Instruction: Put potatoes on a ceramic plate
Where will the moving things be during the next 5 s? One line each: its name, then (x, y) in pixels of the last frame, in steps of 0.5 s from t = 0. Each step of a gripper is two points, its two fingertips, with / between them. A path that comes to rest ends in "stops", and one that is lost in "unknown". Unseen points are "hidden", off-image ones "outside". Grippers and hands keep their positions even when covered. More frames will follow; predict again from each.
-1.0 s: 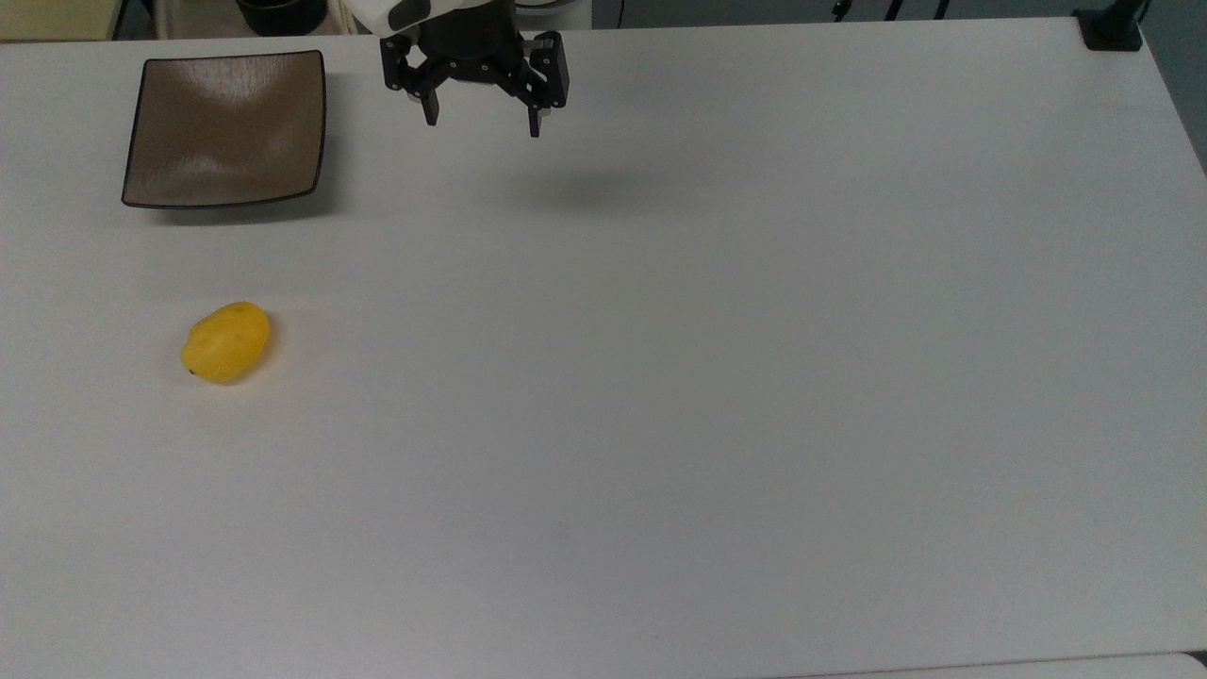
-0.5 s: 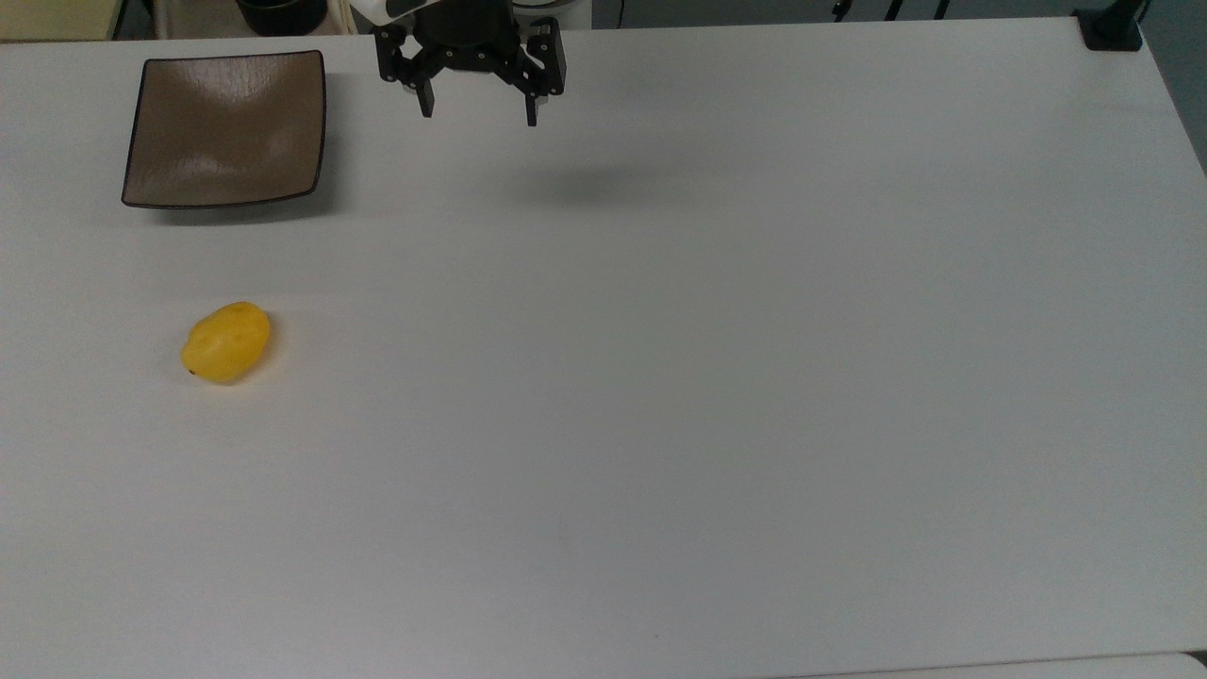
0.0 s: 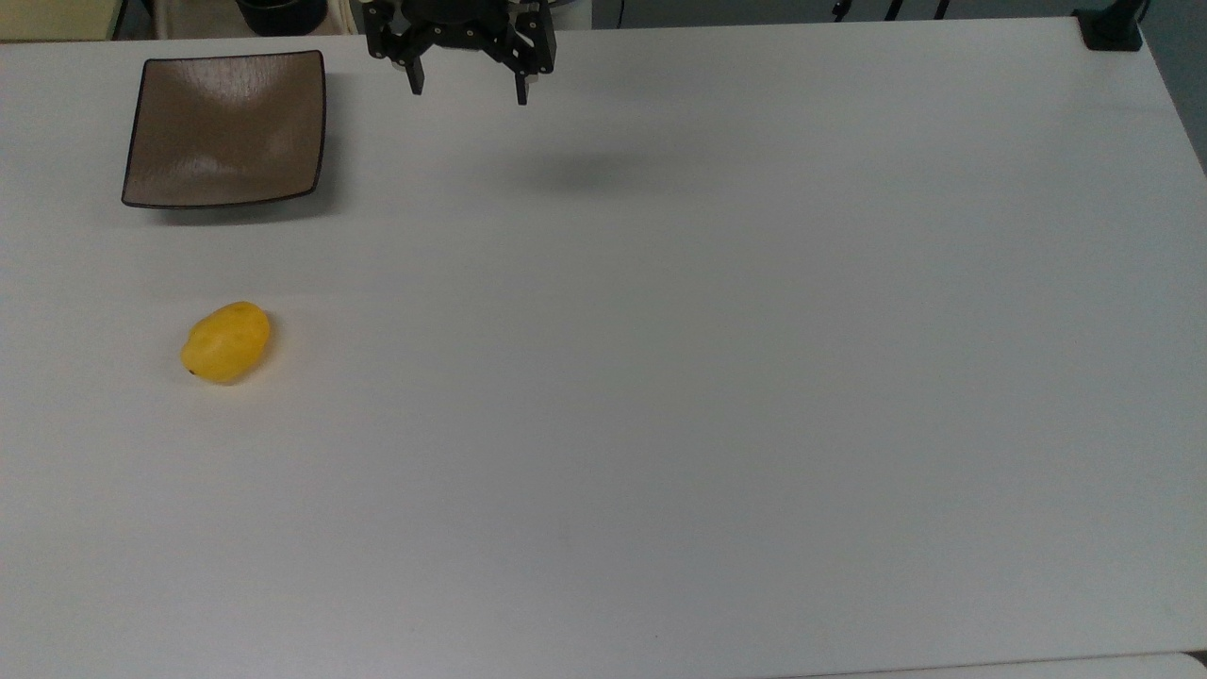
yellow potato: (226, 343) (226, 343) (226, 343) (226, 343) (226, 343) (226, 343) (226, 343) (223, 341) (212, 338) (211, 339) (172, 327)
gripper: (423, 88)/(518, 97) (377, 94)/(473, 108) (293, 126)/(387, 149) (235, 185)/(320, 216) (196, 240)/(269, 283) (182, 289)/(248, 338) (161, 296)/(225, 346) (175, 305)/(238, 354) (185, 315)/(239, 356) (190, 321)/(236, 355) (158, 311)/(205, 347)

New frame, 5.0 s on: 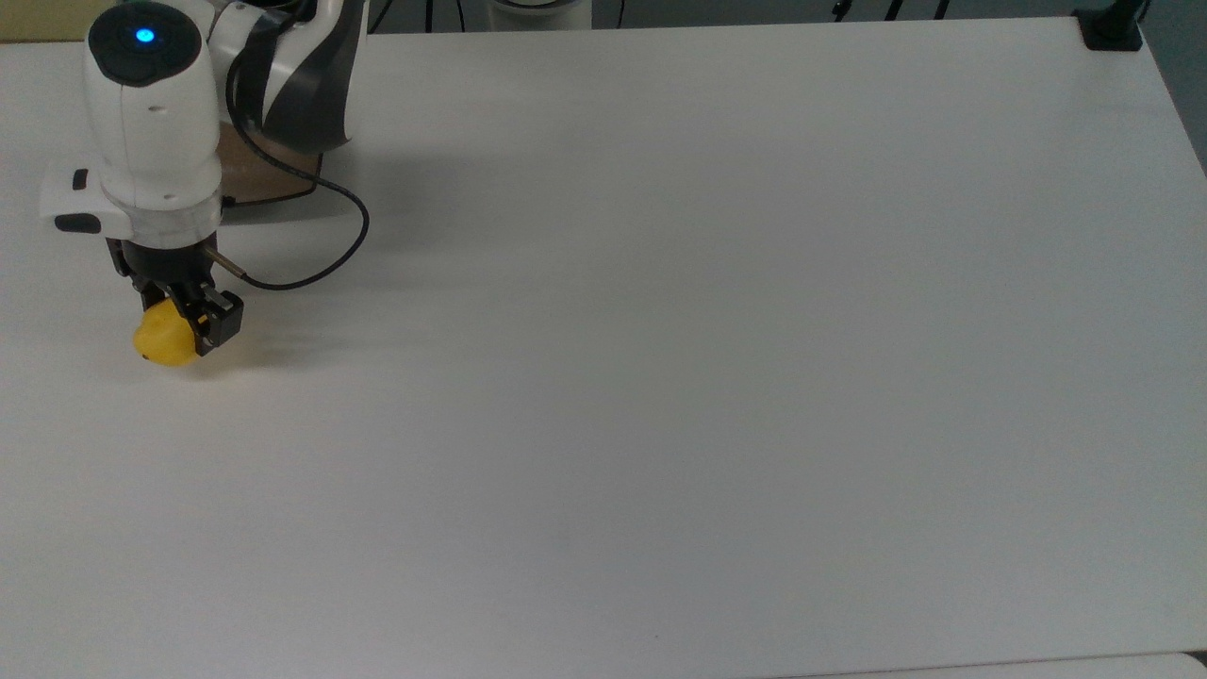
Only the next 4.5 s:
yellow potato: (172, 326) (177, 245) (210, 156) (241, 145) (223, 116) stops
gripper: (158, 310)/(204, 347) (157, 229)/(208, 266) (186, 134)/(243, 164) (215, 125)/(275, 155) (204, 117)/(281, 156) (204, 107)/(281, 146) (293, 107)/(378, 136) (369, 72)/(460, 92) (407, 83)/(500, 98) (462, 87)/(557, 95)

